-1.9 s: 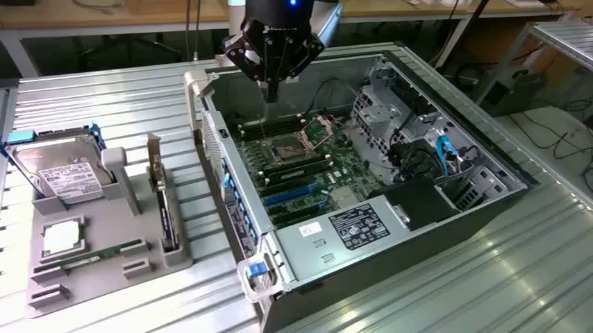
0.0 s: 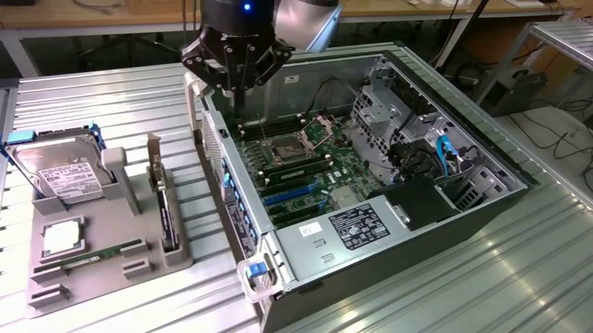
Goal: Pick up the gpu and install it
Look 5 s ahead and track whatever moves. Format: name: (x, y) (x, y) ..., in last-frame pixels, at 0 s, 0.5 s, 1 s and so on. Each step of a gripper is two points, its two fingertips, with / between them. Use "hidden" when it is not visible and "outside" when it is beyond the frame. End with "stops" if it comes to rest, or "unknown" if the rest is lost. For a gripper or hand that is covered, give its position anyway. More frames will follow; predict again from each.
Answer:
gripper: (238, 109)/(238, 109) (221, 115)/(221, 115) (199, 125)/(198, 125) (178, 134)/(178, 134) (154, 146)/(153, 147) (152, 148)/(151, 148) (152, 148)/(151, 148) (152, 148)/(151, 148) (161, 146)/(142, 150) (166, 148)/(138, 153) (167, 153)/(140, 158)

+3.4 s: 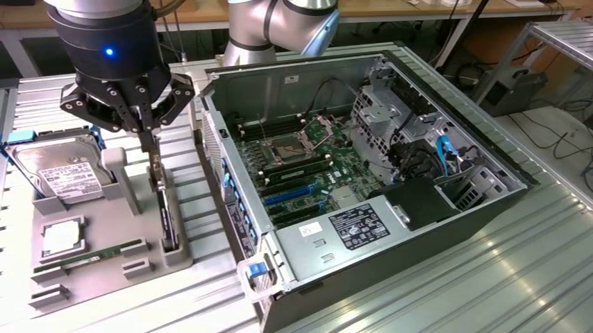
gripper: (152, 148)/(151, 148) (159, 147)/(145, 149) (166, 147)/(138, 152) (167, 152)/(140, 157) (168, 157)/(141, 162) (170, 164)/(144, 169) (172, 173)/(147, 178) (174, 180)/(149, 185) (175, 185)/(151, 190) (176, 189)/(152, 194) (177, 194)/(153, 199)

